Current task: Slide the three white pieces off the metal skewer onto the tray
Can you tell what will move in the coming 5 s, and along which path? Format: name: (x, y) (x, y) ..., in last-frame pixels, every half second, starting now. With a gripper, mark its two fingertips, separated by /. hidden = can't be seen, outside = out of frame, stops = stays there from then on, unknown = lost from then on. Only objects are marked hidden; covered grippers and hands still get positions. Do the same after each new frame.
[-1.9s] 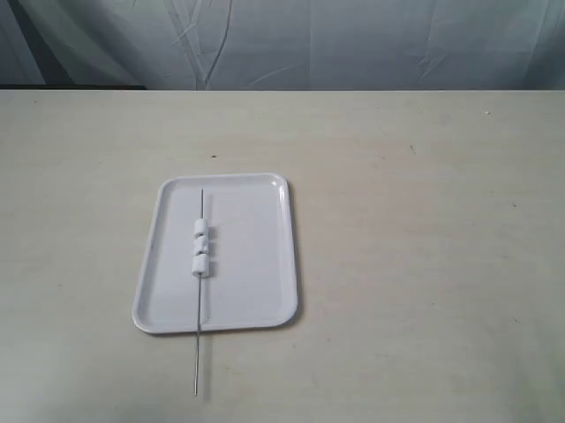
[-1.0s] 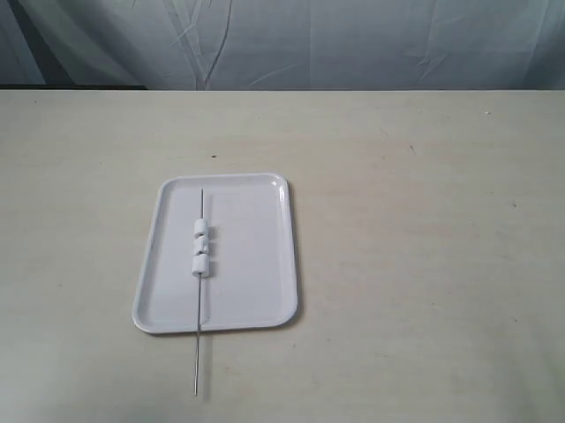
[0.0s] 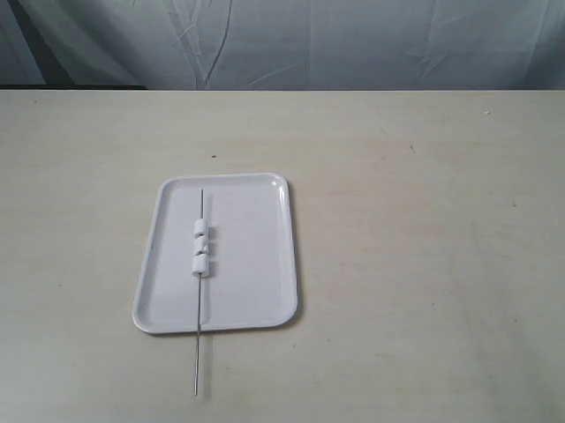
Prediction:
metal skewer: (199, 292) (199, 292) (199, 292) (199, 292) (199, 292) (199, 292) (190, 292) (179, 289) (198, 275) (213, 266) (228, 257)
white marshmallow piece: (201, 227) (201, 227) (201, 227) (201, 227) (201, 227) hidden hidden hidden (178, 210) (185, 194) (193, 177)
white marshmallow piece: (201, 245) (201, 245) (201, 245) (201, 245) hidden hidden hidden hidden hidden hidden (205, 197)
white marshmallow piece: (200, 265) (200, 265) (200, 265) (200, 265) hidden hidden hidden (177, 264) (191, 251) (202, 238) (214, 226)
robot's left gripper: outside outside outside (116, 181)/(116, 181) (129, 292)/(154, 279) (121, 290)/(148, 278) (121, 290)/(148, 278) (122, 291)/(148, 278) (135, 295)/(159, 281) (169, 204)/(178, 172) (181, 194)/(184, 161)
robot's right gripper: outside outside outside (345, 149)/(376, 163) (184, 313)/(220, 313) (170, 356)/(207, 351) (154, 373)/(190, 369) (167, 366)/(168, 366) (202, 353)/(204, 353) (277, 357)/(278, 356) (259, 351)/(261, 350)

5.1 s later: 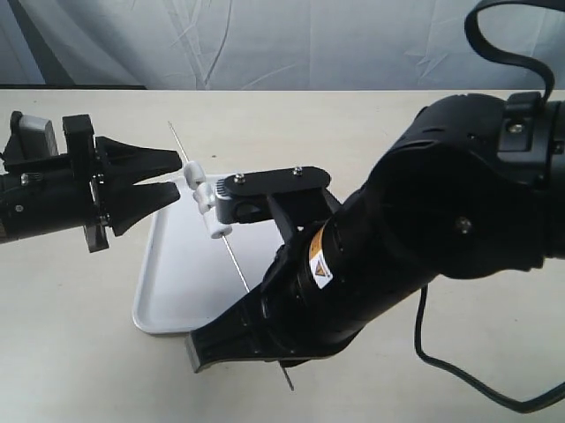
metal skewer: (230, 256) (227, 258) (227, 262) (230, 266) (235, 277) (241, 296) (255, 304) (265, 280) (270, 246) (253, 243) (237, 256)
white marshmallow piece: (194, 174) (191, 177) (190, 181) (191, 182) (188, 177) (171, 165) (142, 157) hidden (215, 250) stops
white marshmallow piece: (205, 197) (202, 201) (201, 204) (204, 208) (207, 220) (208, 236) (219, 247) (235, 223) (250, 189) (241, 185) (226, 199)
white marshmallow piece: (216, 223) (213, 226) (212, 229) (216, 234) (220, 246) (221, 262) (227, 279) hidden hidden hidden hidden
robot's left gripper: (183, 192)/(186, 158) (205, 188)/(209, 155) (207, 187)/(210, 170) (205, 187)/(208, 171) (204, 181)/(207, 168) (189, 164)/(192, 152) (158, 219)/(166, 210) (184, 247)/(201, 235) (213, 224)/(224, 205) (220, 216)/(228, 192) (228, 208)/(235, 183)
robot's right gripper: (259, 350)/(260, 350) (254, 355)/(255, 355) (253, 356)/(255, 355) (262, 364)/(264, 364) (262, 372)/(264, 371) (276, 401)/(277, 400) (305, 395)/(307, 394) (309, 388)/(310, 387) (301, 332)/(302, 331) (250, 343)/(252, 342) (240, 357)/(241, 357)

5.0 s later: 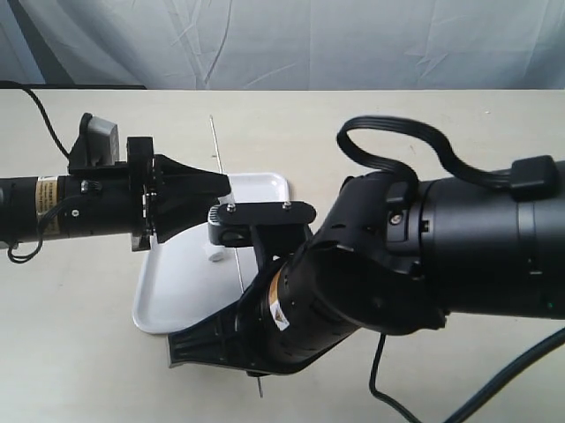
metal skewer: (237, 256) (235, 255) (235, 262) (237, 277) (227, 307) (237, 336) (241, 288) (243, 250) (230, 257) (228, 258) (217, 270)
white marshmallow piece: (215, 250) (215, 250) (215, 250) hidden (215, 250) (213, 252) (219, 246) (224, 241) hidden hidden hidden
white marshmallow piece: (226, 199) (225, 199) (223, 201) (221, 206) (210, 177) (166, 202) (174, 235) (180, 262) (180, 262) (180, 262) hidden
robot's left gripper: (228, 208)/(235, 183) (229, 208)/(235, 187) (230, 204)/(234, 191) (227, 205)/(231, 195) (216, 176)/(219, 166) (171, 202)/(177, 193) (202, 240)/(213, 230) (221, 240)/(227, 228) (230, 243)/(236, 231) (232, 240)/(238, 228) (234, 236)/(237, 229)
robot's right gripper: (240, 357)/(241, 357) (239, 358)/(241, 358) (236, 367)/(238, 367) (243, 384)/(245, 384) outside outside (311, 378)/(313, 378) (245, 348)/(246, 348) (229, 355)/(231, 354) (227, 356)/(228, 356) (221, 360)/(222, 360)

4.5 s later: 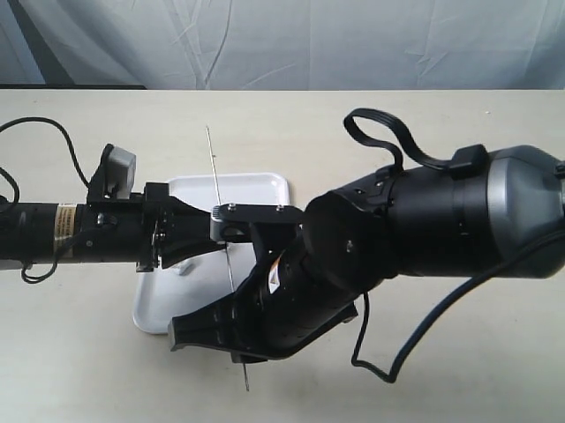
metal skewer: (228, 258) (217, 270) (205, 282) (189, 312) (232, 412) (285, 315) (222, 238) (218, 253) (215, 268) (212, 284) (212, 284)
white marshmallow piece: hidden hidden hidden (172, 229) (135, 186) (164, 212) (174, 227) (176, 229) (177, 231) stops
robot's left gripper: (232, 240)/(238, 228) (234, 236)/(237, 229) (224, 232)/(227, 226) (184, 223)/(186, 216) (146, 182)/(147, 175) (172, 209)/(177, 199) (166, 222)/(182, 205) (173, 209)/(196, 196) (128, 189)/(143, 185) (52, 106)/(82, 145) outside/(0, 168)
robot's right gripper: (227, 356)/(228, 356) (221, 360)/(222, 360) (199, 388)/(200, 388) outside outside outside (235, 326)/(236, 326) (227, 345)/(260, 333) (235, 310)/(283, 293) (135, 166)/(214, 138) (243, 211)/(300, 152)

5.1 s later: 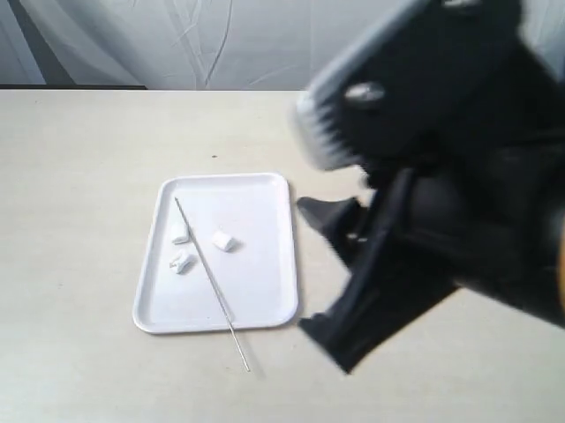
robot's right gripper: (299, 208)/(356, 153) (422, 297)/(459, 243) (426, 296)/(463, 241) (531, 167)/outside outside outside outside outside outside stops

